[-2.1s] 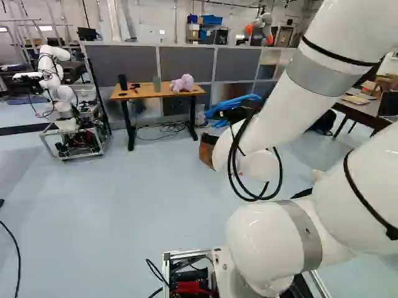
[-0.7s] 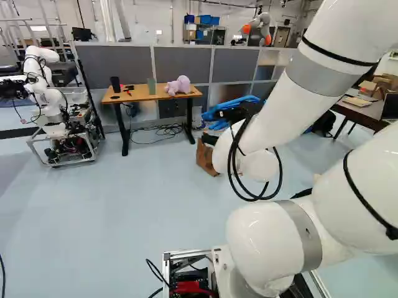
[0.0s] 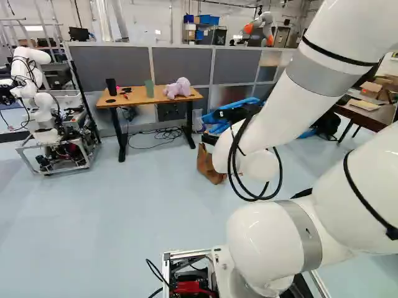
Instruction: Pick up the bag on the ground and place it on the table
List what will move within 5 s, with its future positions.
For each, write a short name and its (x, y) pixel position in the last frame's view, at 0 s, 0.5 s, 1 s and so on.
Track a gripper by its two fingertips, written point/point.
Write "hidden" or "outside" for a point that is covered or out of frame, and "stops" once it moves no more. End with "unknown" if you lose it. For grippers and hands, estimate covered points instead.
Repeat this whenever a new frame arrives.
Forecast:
brown paper bag: (211, 165) (211, 170) (211, 176) (210, 185) (209, 195) (209, 202) stops
robot's right gripper: (206, 134)/(233, 133) (206, 134)/(233, 133) (206, 134)/(233, 133) (206, 134)/(233, 133) (206, 134)/(233, 133) (206, 134)/(233, 133) (205, 135)/(232, 134) (204, 144)/(230, 143) (204, 153)/(229, 153) (203, 163)/(227, 163) (201, 163)/(224, 163)

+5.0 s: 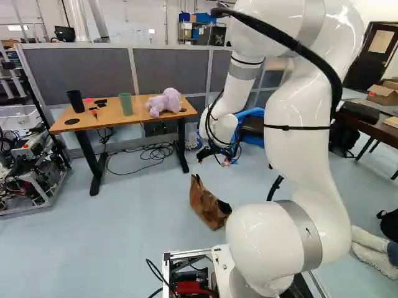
robot's right gripper: (201, 163)/(224, 163) (201, 166)/(223, 166) (200, 170)/(222, 170) (200, 176)/(221, 173) (201, 182)/(219, 175) (202, 188)/(216, 176) (202, 192)/(215, 180) (202, 196)/(214, 183) (201, 199)/(214, 187) (201, 203)/(213, 191) (201, 206)/(213, 194)

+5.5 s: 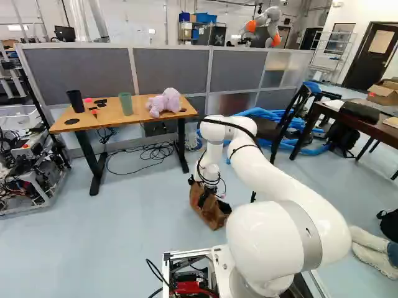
brown paper bag: (210, 204) (208, 206) (206, 206) (206, 204) (206, 203) (206, 200) (207, 197) (207, 193) (208, 189) (209, 184) (210, 180)
robot's right gripper: (201, 209)/(212, 197) (204, 207)/(209, 202) (206, 204)/(207, 204) (207, 201)/(207, 201) (207, 198)/(207, 198) (207, 195)/(208, 194) (208, 191)/(208, 191) (208, 188)/(209, 187) (209, 184)/(209, 183) (209, 179)/(210, 179) (211, 175)/(211, 175)

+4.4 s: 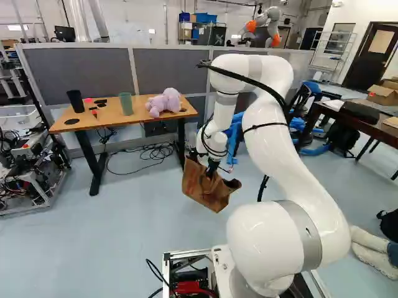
brown paper bag: (208, 186) (210, 180) (211, 176) (212, 171) (212, 167) (212, 164) (213, 161) (213, 156) (213, 149) (213, 143) (214, 138)
robot's right gripper: (209, 180)/(210, 180) (210, 176)/(211, 175) (212, 171)/(212, 171) (212, 166)/(213, 166) (212, 163)/(213, 162) (212, 159)/(213, 159) (213, 157)/(214, 156) (214, 151)/(214, 151) (213, 144)/(214, 144) (213, 138)/(214, 138) (214, 133)/(214, 133)

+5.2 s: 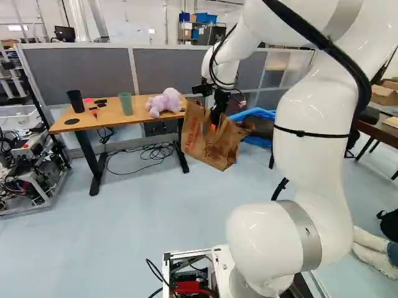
brown paper bag: (214, 137) (215, 132) (215, 127) (216, 120) (217, 114) (219, 108) (220, 102) (222, 96) (223, 86) (223, 80) (223, 76)
robot's right gripper: (214, 131)/(214, 131) (214, 127)/(215, 126) (215, 121)/(216, 121) (216, 116)/(216, 115) (217, 109)/(217, 109) (218, 103)/(219, 102) (220, 96)/(220, 96) (220, 91)/(221, 91) (221, 82)/(221, 82) (221, 72)/(222, 72) (221, 71)/(222, 71)

